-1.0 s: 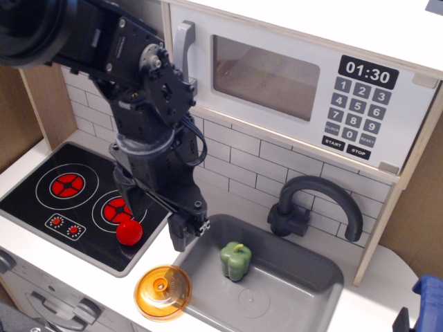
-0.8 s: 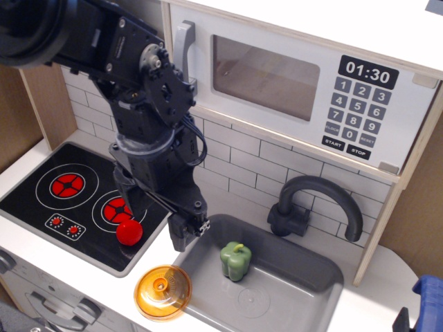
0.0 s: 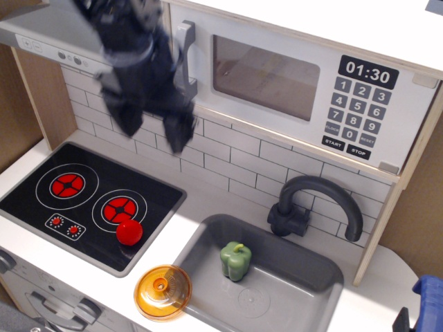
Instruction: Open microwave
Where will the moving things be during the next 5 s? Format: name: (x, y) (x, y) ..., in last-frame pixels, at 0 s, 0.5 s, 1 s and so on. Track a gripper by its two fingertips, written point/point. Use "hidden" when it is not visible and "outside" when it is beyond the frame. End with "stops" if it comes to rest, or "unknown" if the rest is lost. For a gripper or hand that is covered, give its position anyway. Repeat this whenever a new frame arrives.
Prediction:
white microwave door: (294, 89) (294, 89) (294, 89) (294, 89) (294, 89) (287, 99) (285, 101) (285, 101) (285, 101) (280, 124) (276, 147)
black robot gripper: (129, 136)/(177, 153) (130, 91)/(177, 99) (147, 82)/(191, 90) (159, 71)/(197, 79) (170, 70)/(188, 74) (150, 89)/(172, 95) (91, 115)/(137, 125) (55, 93)/(106, 94) (62, 68)/(114, 64) (106, 108)/(159, 111) (149, 147)/(203, 159)

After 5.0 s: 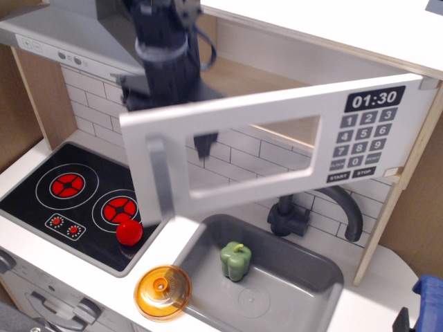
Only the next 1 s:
white microwave door: (276, 147) (303, 199) (339, 227)
black robot gripper: (149, 147)/(203, 159) (191, 216)/(244, 237) (221, 248)/(274, 271)

